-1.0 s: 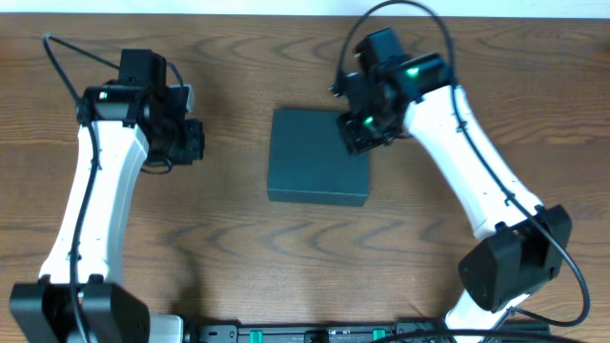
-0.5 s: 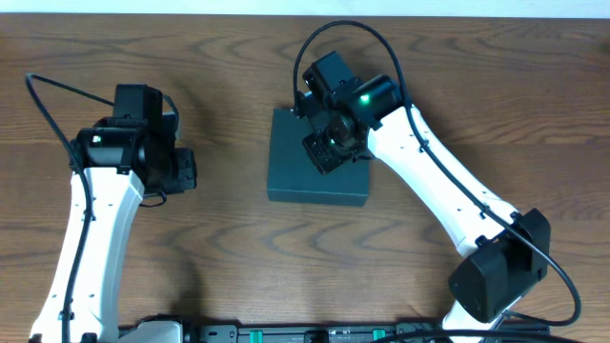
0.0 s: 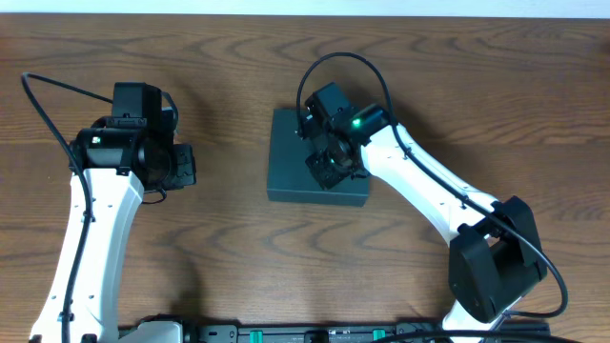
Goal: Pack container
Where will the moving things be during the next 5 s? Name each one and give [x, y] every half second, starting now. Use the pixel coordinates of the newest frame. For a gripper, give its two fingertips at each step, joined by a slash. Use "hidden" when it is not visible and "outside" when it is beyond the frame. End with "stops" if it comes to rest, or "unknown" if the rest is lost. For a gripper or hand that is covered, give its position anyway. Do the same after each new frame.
robot's left gripper: [179, 173]/[179, 173] [178, 173]/[179, 173] [164, 151]/[194, 148] [156, 125]/[207, 124] [179, 152]/[230, 159] [162, 180]/[218, 190] stops
robot's right gripper: [324, 174]/[324, 174] [325, 174]/[325, 174] [319, 123]/[343, 112] [423, 89]/[468, 92] [440, 120]/[492, 124] [411, 187]/[464, 184] [413, 191]/[466, 188] [426, 201]/[480, 200] [424, 194]/[478, 188] [417, 197]/[469, 187] [425, 194]/[479, 188]

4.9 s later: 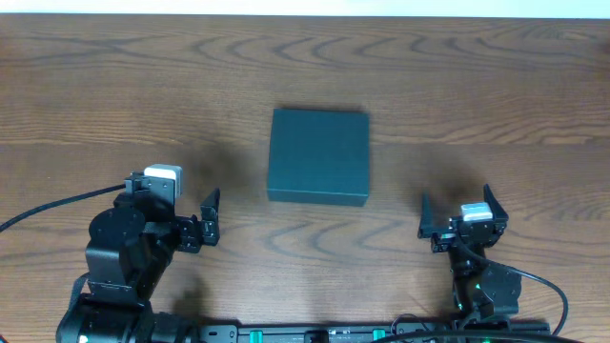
robot's left gripper: [163, 182]/[218, 192] [163, 182]/[218, 192] [161, 182]/[217, 192] [161, 210]/[215, 222] [159, 182]/[215, 192] [176, 190]/[227, 204] stops

